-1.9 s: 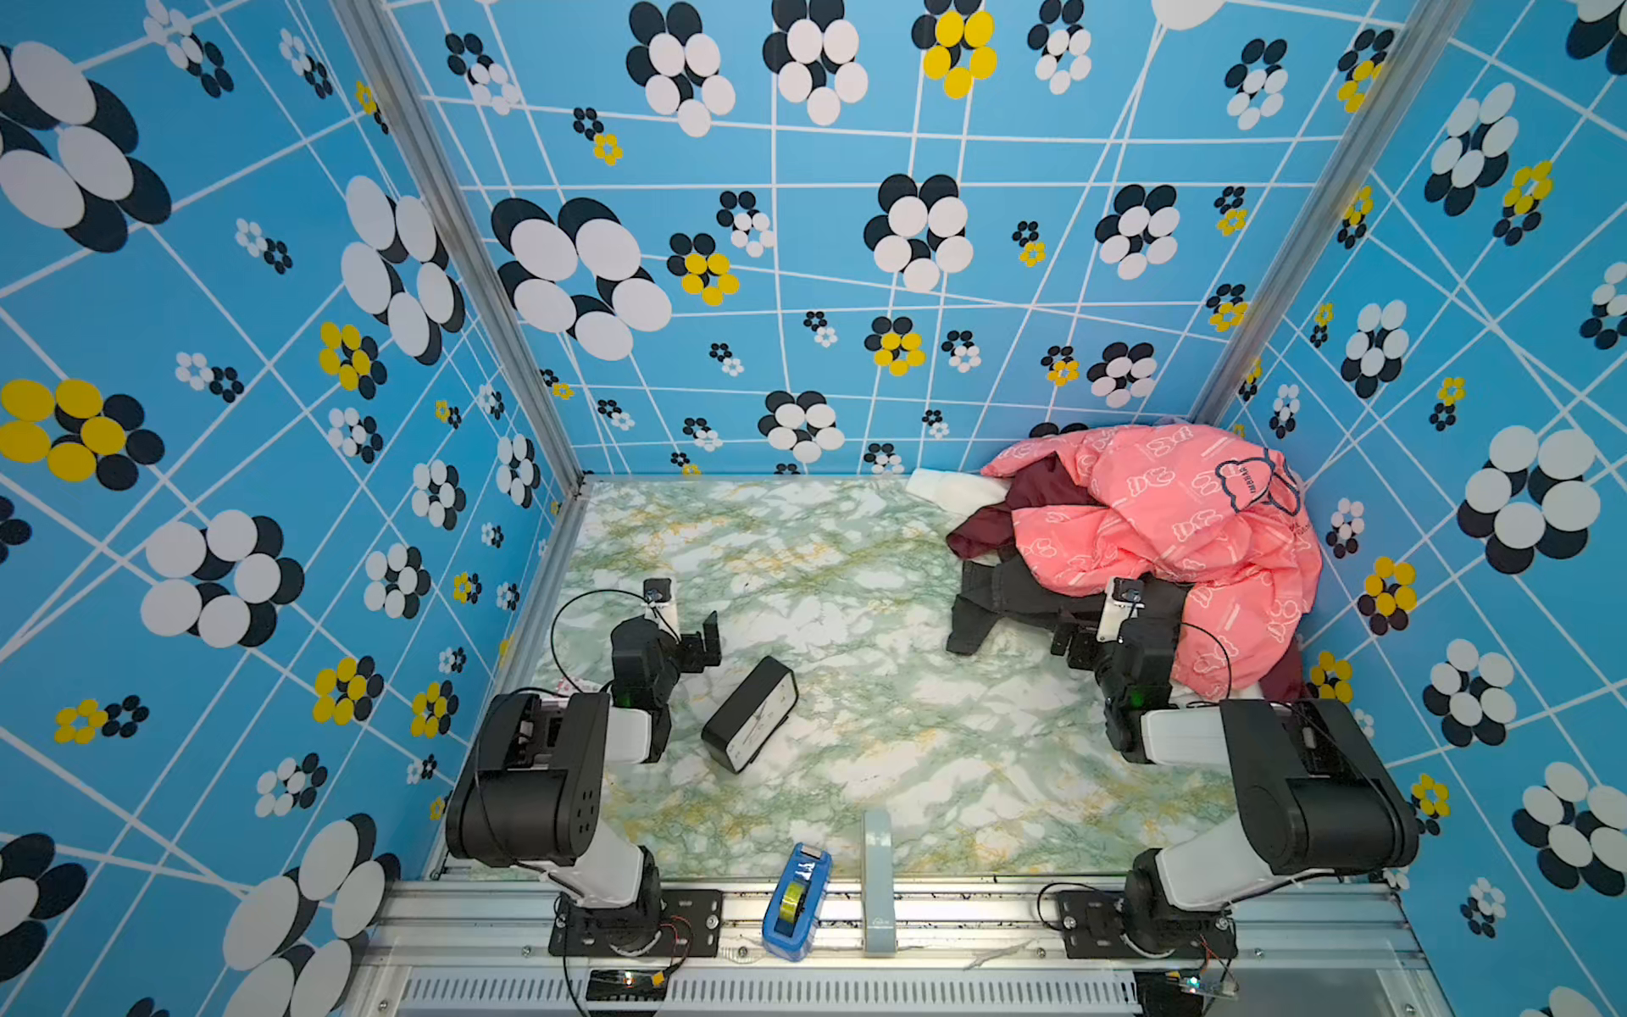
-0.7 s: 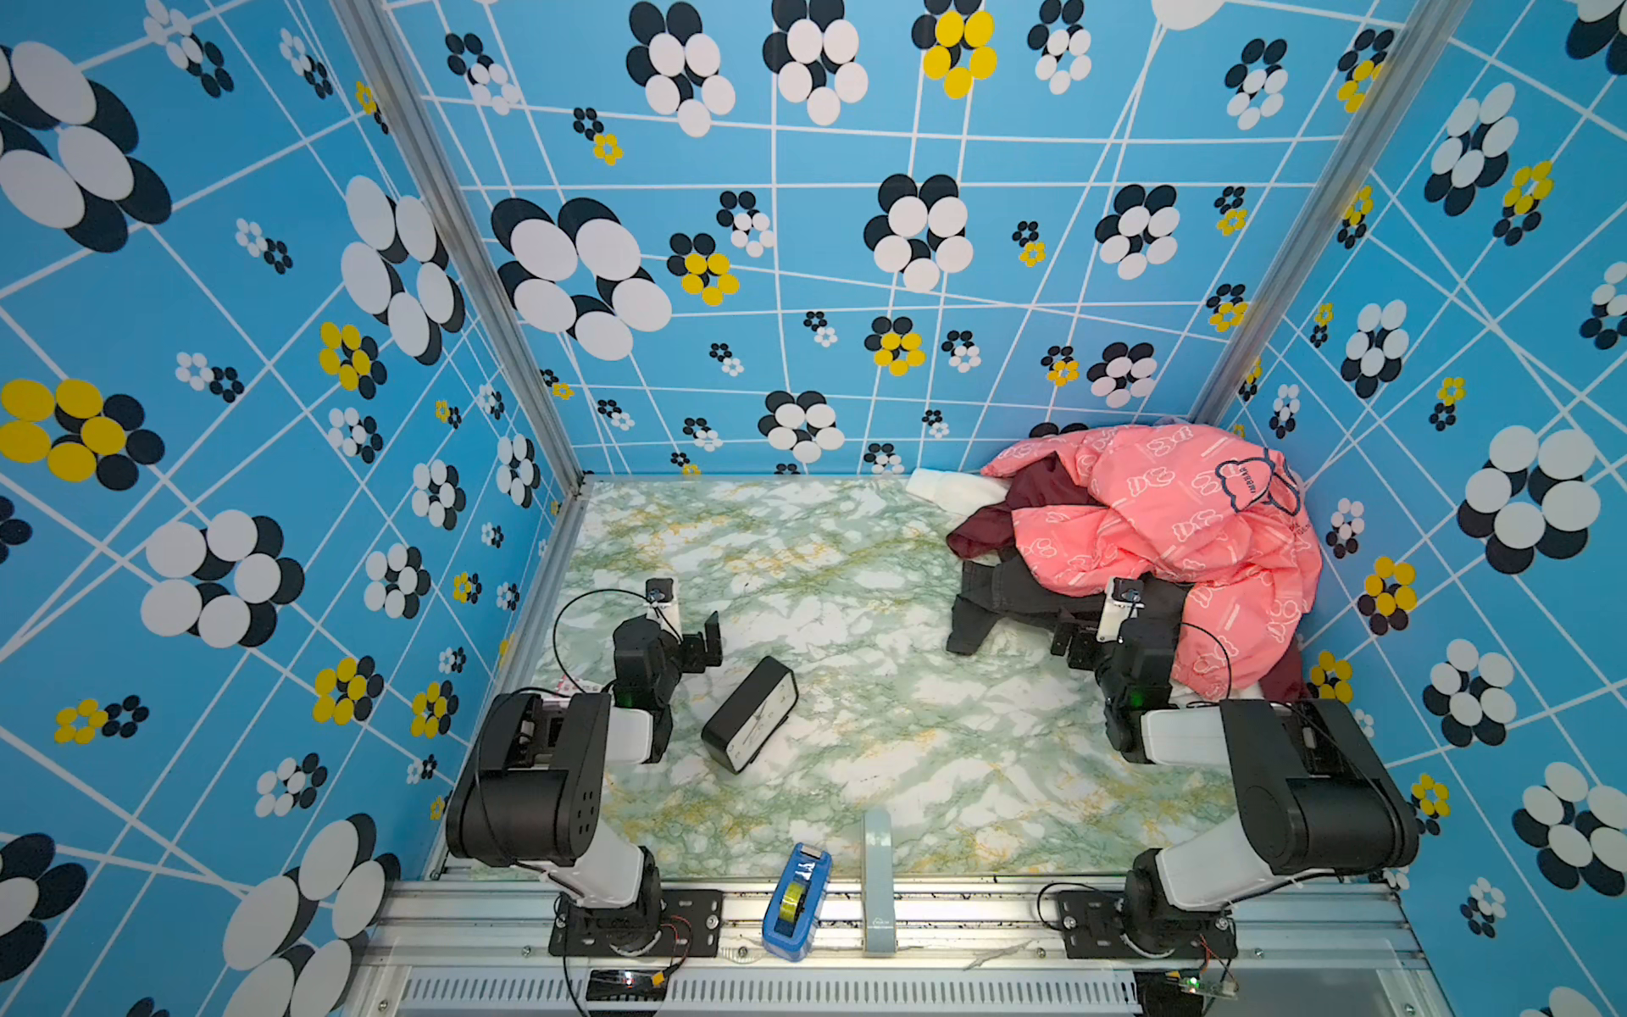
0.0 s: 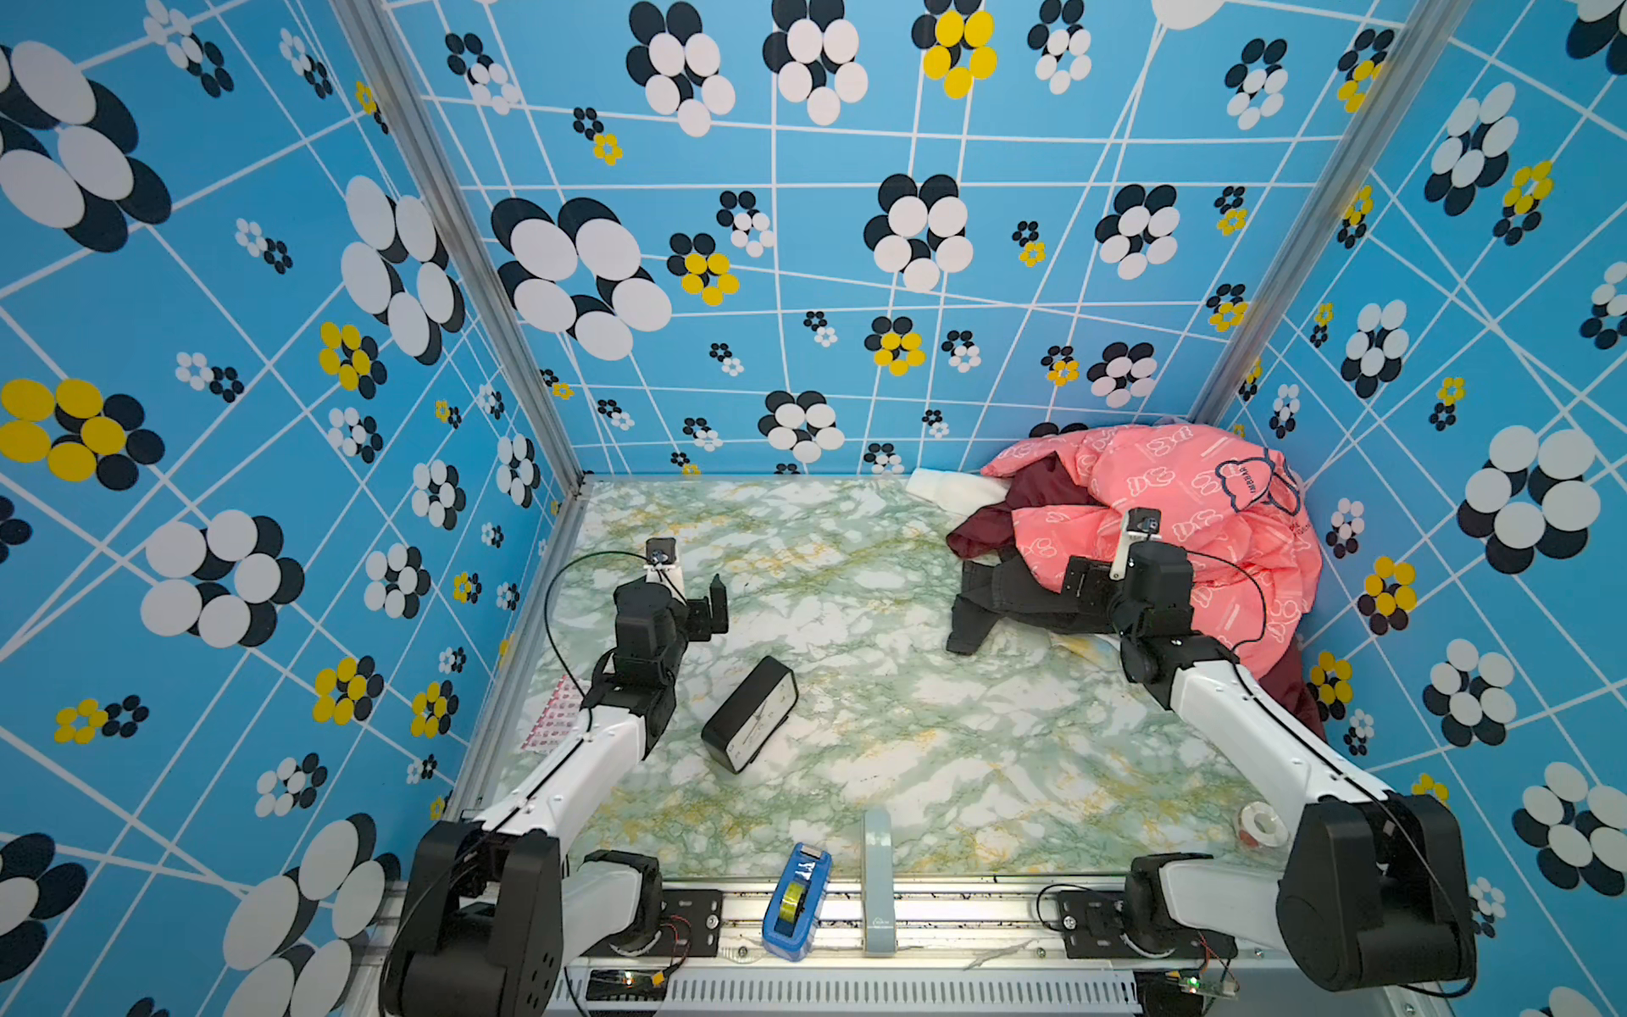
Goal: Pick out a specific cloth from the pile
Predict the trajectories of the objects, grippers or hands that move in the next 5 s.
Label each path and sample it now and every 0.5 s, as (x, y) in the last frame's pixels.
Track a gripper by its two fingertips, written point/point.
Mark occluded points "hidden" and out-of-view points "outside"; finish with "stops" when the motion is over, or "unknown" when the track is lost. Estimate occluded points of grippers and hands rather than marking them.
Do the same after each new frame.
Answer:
dark grey garment: (1047, 600) (1047, 600) (1047, 600) (1047, 600) (1053, 597) (1053, 597) (1063, 595) (1083, 587) (1094, 575) (1105, 561) (1127, 539)
robot's left gripper: (651, 579)/(716, 580) (665, 591)/(732, 589) (676, 604)/(742, 603) stops
robot's right gripper: (1077, 563)/(1143, 573) (1081, 580)/(1140, 590) (1107, 611)/(1140, 624) (1111, 602)/(1134, 614) (1100, 590)/(1120, 602) (1105, 594)/(1108, 597) (1121, 579)/(1122, 580) (1157, 544)/(1158, 545) (1188, 505)/(1190, 507) (1232, 465)/(1234, 466) (1268, 433)/(1270, 434)

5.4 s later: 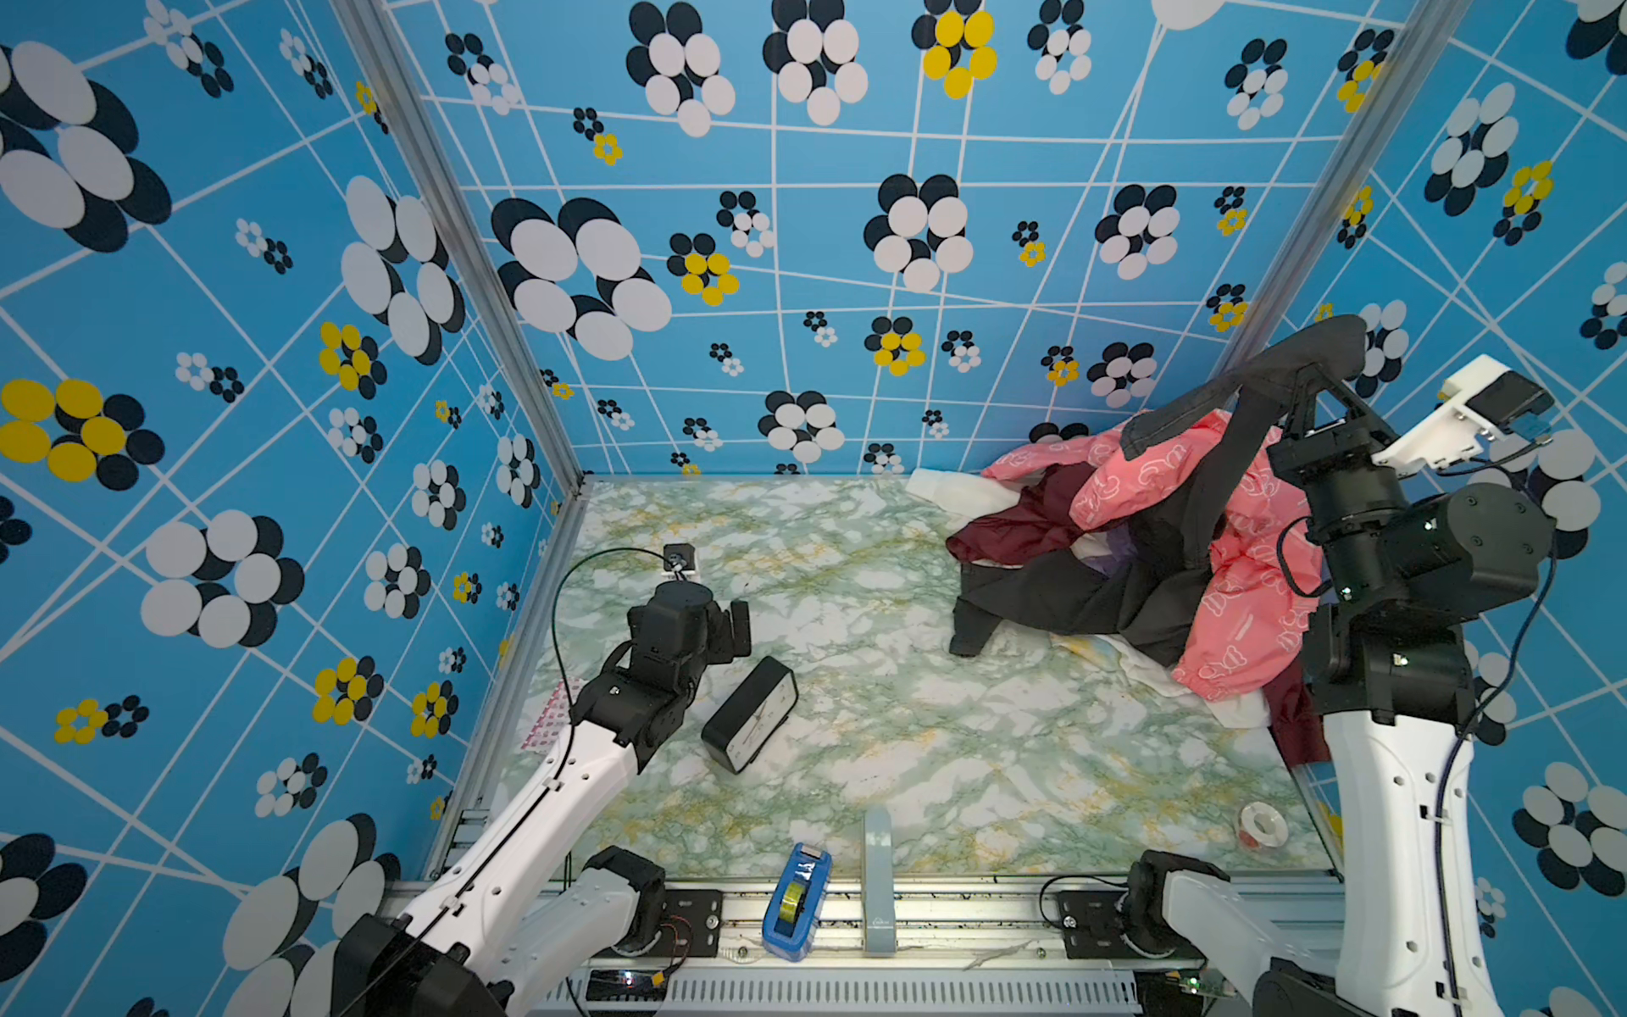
dark grey garment: (1147, 519) (1180, 494) (1205, 503) (1175, 555) (1124, 626) (1113, 655) (1113, 669) stops
pink printed garment: (1192, 534) (1188, 540) (1178, 550) (1171, 564) stops
robot's left gripper: (668, 607)/(737, 604) (667, 610)/(736, 606) (667, 613)/(736, 610) (667, 613)/(736, 609) (679, 613)/(746, 610) (684, 609)/(751, 606) (693, 611)/(758, 609) stops
robot's right gripper: (1311, 372)/(1312, 373) (1373, 289)/(1374, 290) (1448, 224)/(1449, 225) (1323, 301)/(1324, 302) (1183, 453)/(1184, 454) (1163, 583)/(1165, 584) (1161, 666)/(1164, 668) (1138, 695)/(1183, 722) (1123, 719)/(1177, 757) (1125, 711)/(1163, 748) (1140, 728)/(1140, 728)

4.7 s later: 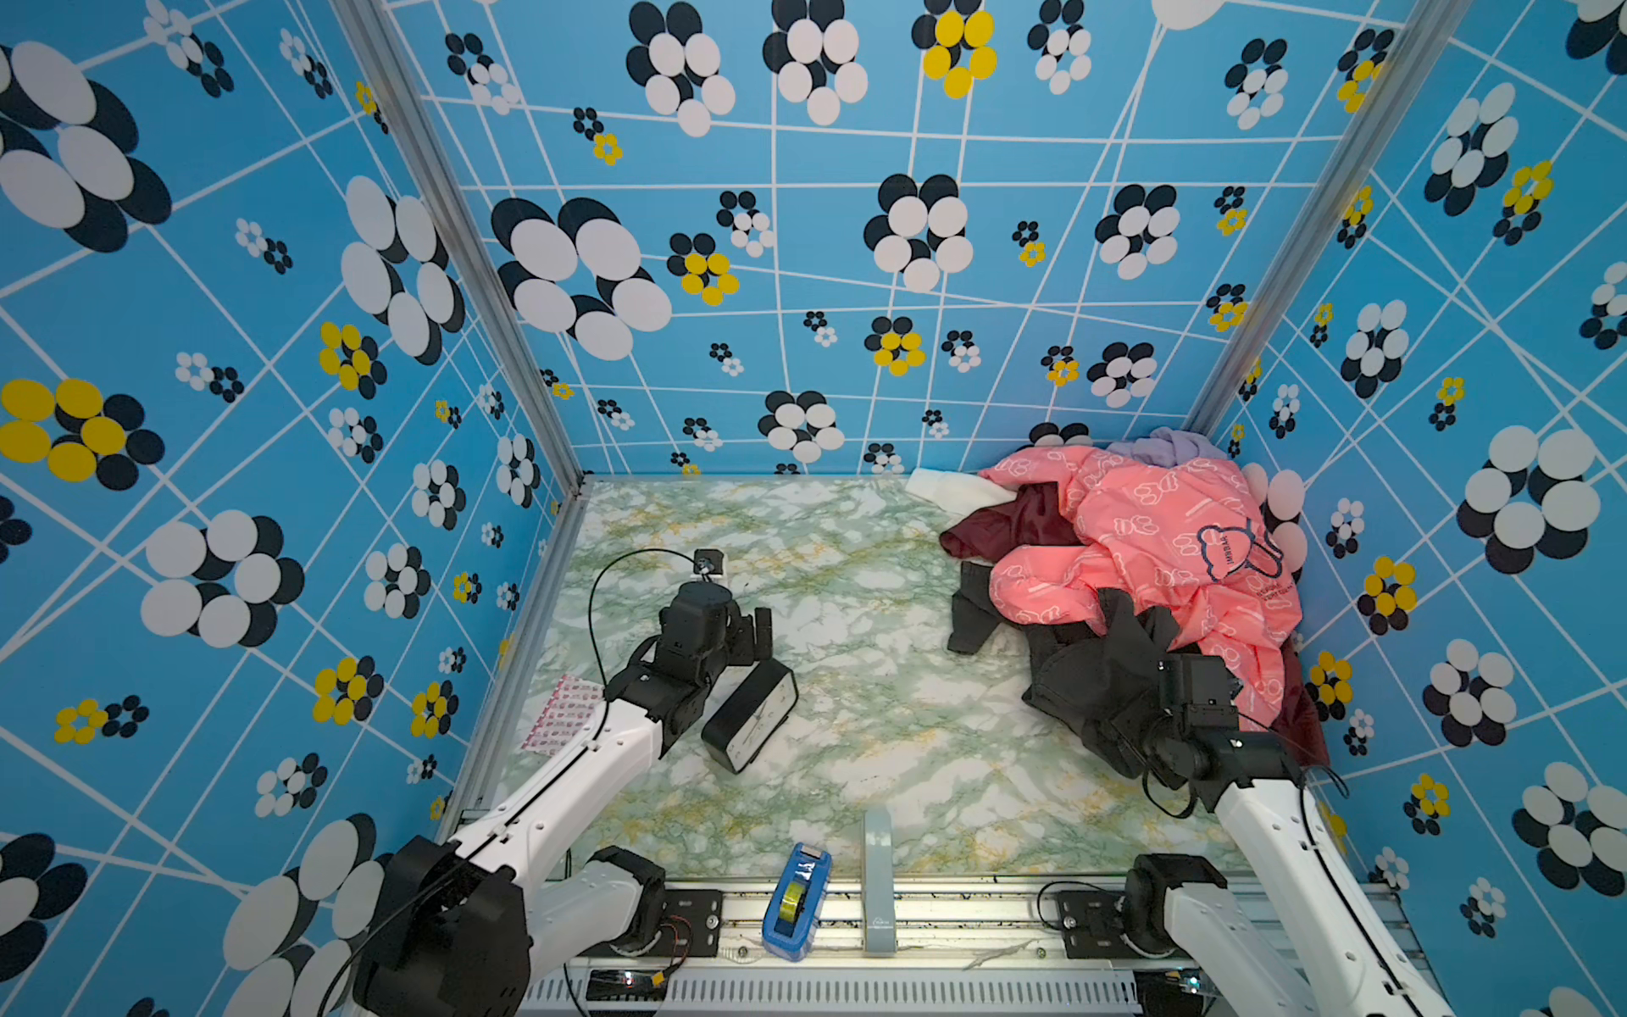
dark grey garment: (1108, 674) (1119, 671) (1139, 657) (1160, 622) (1185, 564) (1199, 488) (1192, 392) (1069, 372) (919, 359) (813, 428) (794, 509)
robot's left gripper: (700, 611)/(764, 612) (698, 609)/(763, 610) (693, 606)/(759, 607) (689, 607)/(755, 607) (684, 608)/(751, 608) (682, 607)/(750, 606) (674, 607)/(743, 605) (669, 610)/(739, 608) (656, 613)/(728, 609) (643, 616)/(716, 612) (642, 619)/(715, 616)
robot's right gripper: (1124, 714)/(1153, 745) (1159, 710)/(1161, 713) (1197, 656)/(1199, 659) (1239, 585)/(1241, 588) (1272, 505)/(1274, 508) (1284, 414)/(1285, 416) (1278, 298)/(1278, 300) (1090, 255)/(1089, 256) (958, 174)/(956, 175) (833, 312)/(832, 313) (798, 426)/(798, 428)

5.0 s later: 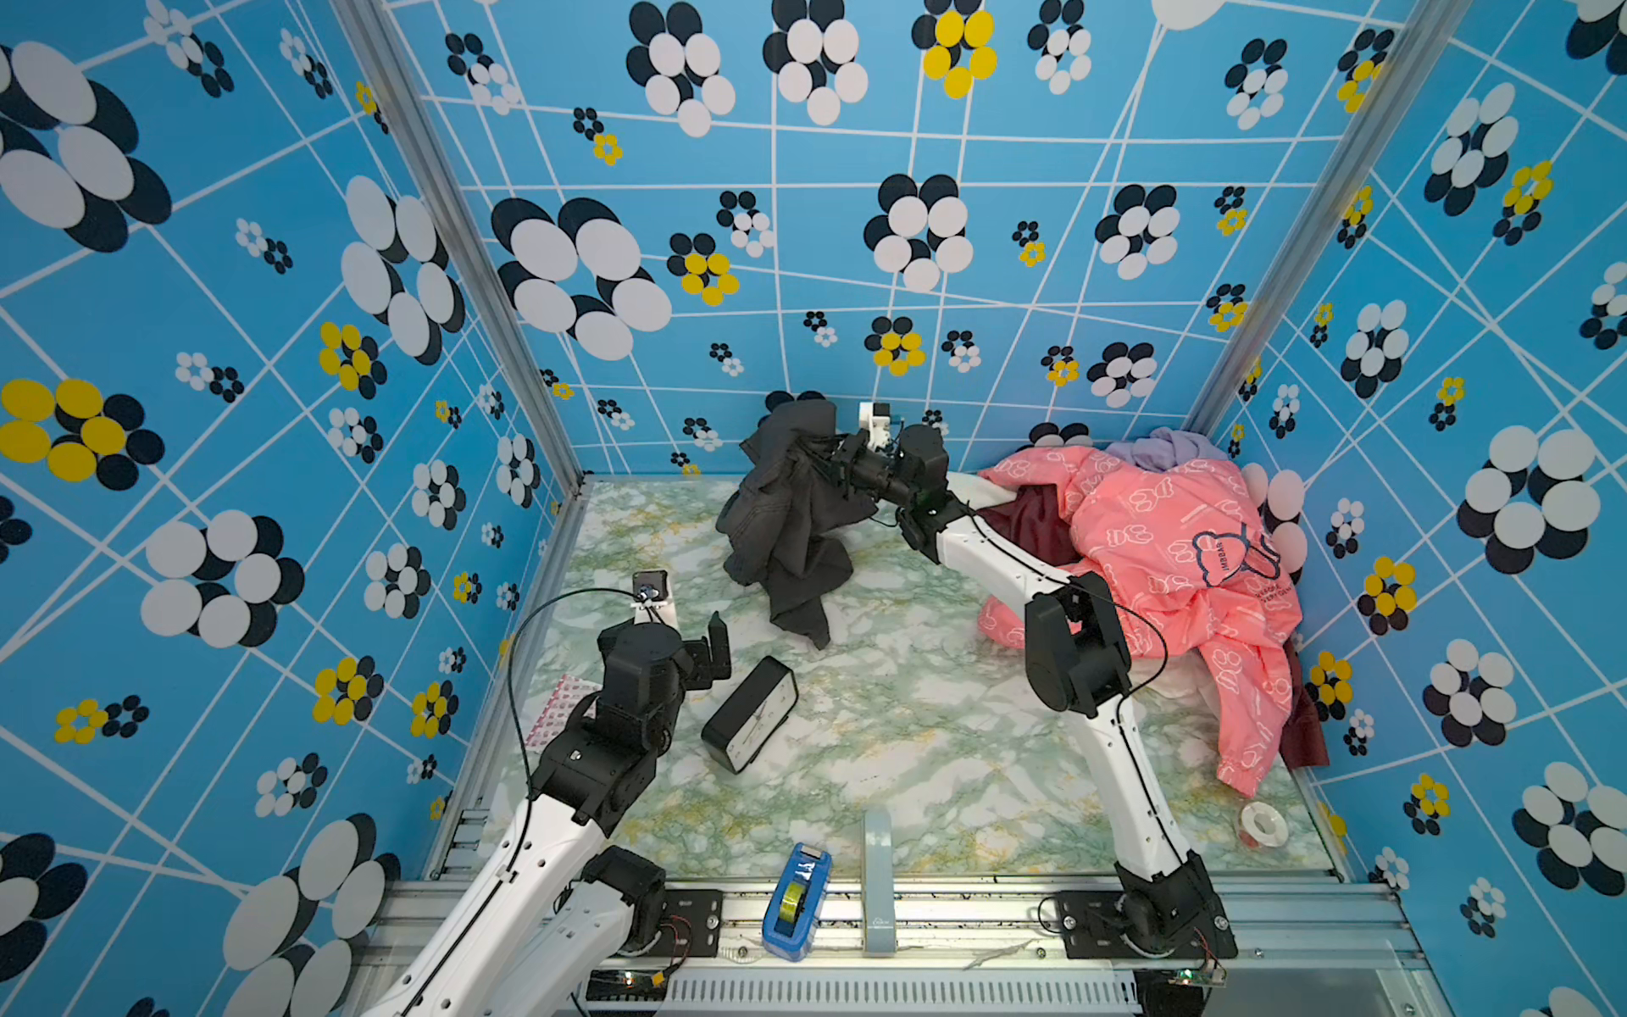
dark grey garment: (793, 514) (786, 542) (761, 570) (726, 589) (701, 590) (697, 589) (697, 588) (697, 585) (680, 579) stops
robot's left gripper: (642, 619)/(715, 616) (639, 620)/(712, 617) (635, 621)/(710, 618) (633, 620)/(708, 617) (633, 620)/(708, 617) (635, 619)/(704, 616) (656, 581)/(701, 576) (722, 584)/(751, 581) (690, 589)/(717, 580) (678, 557)/(736, 542) (645, 583)/(714, 580)
robot's right gripper: (799, 435)/(799, 437) (782, 484)/(783, 486) (724, 558)/(726, 560) (682, 577)/(684, 578) (669, 552)/(684, 575) (687, 491)/(708, 519) (808, 513)/(831, 541) (881, 539)/(899, 570) (914, 538)/(930, 570) (923, 534)/(944, 566) (1043, 556)/(1097, 574)

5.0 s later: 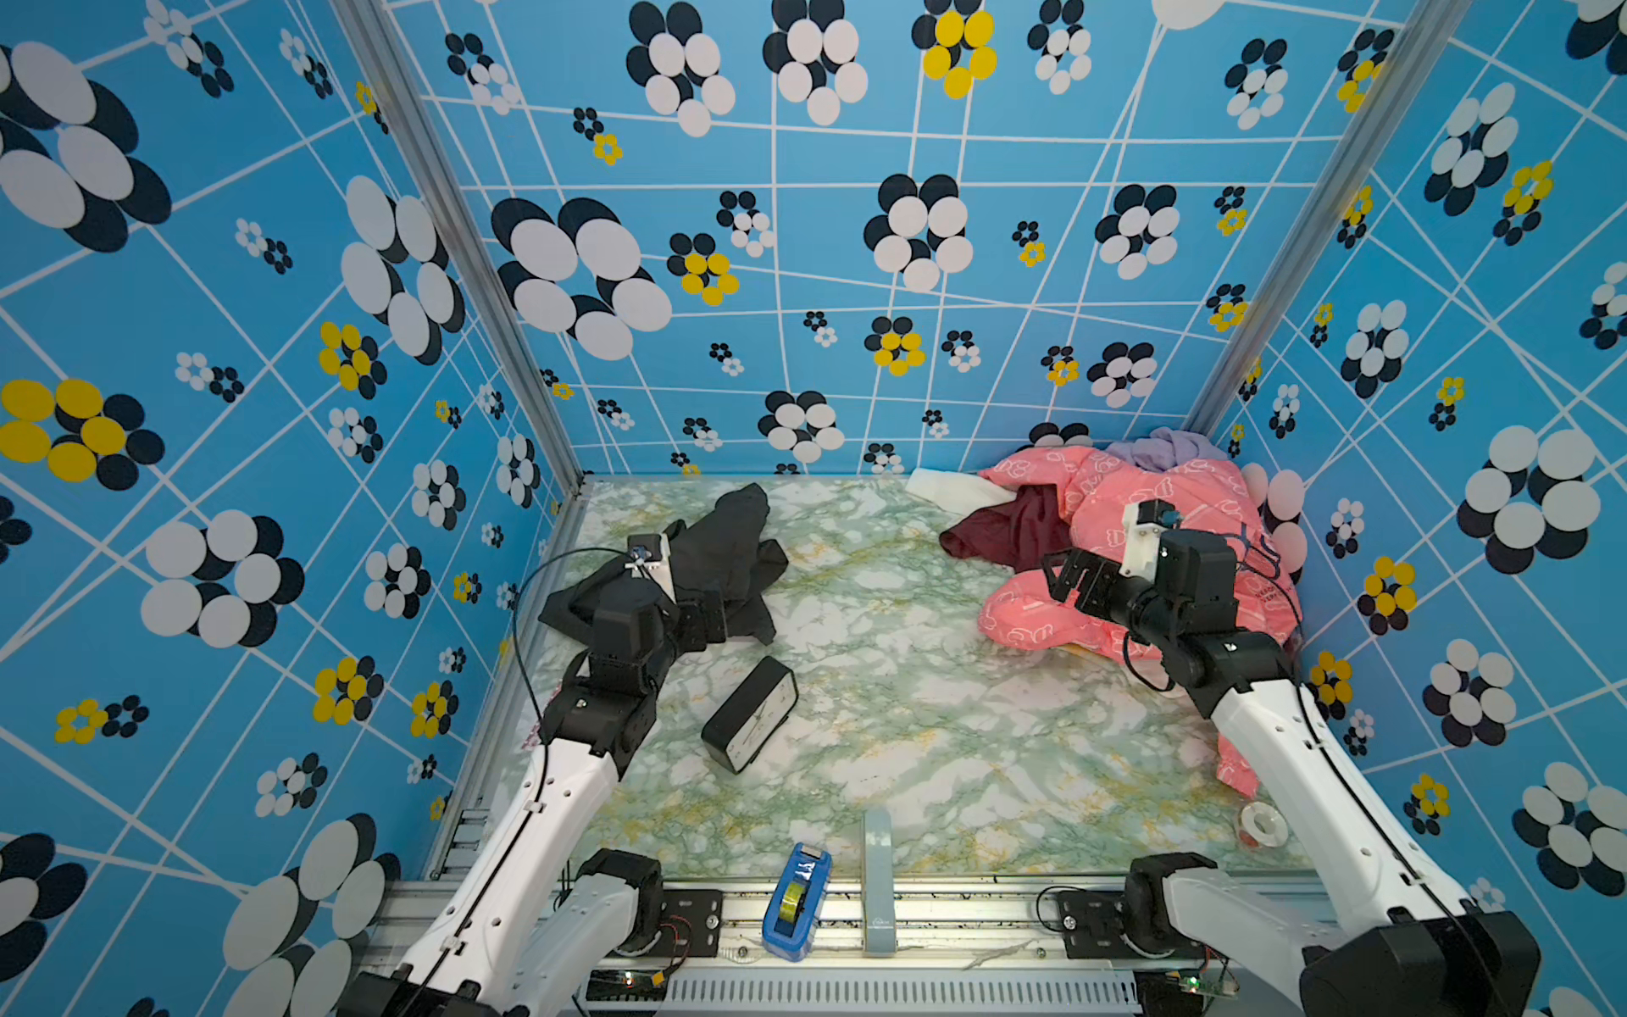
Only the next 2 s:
robot's left gripper: (645, 583)/(714, 580) (622, 650)/(685, 642) (633, 623)/(694, 620) (646, 618)/(703, 616) (655, 611)/(712, 612)
robot's right gripper: (1043, 556)/(1097, 574) (1066, 619)/(1129, 628) stops

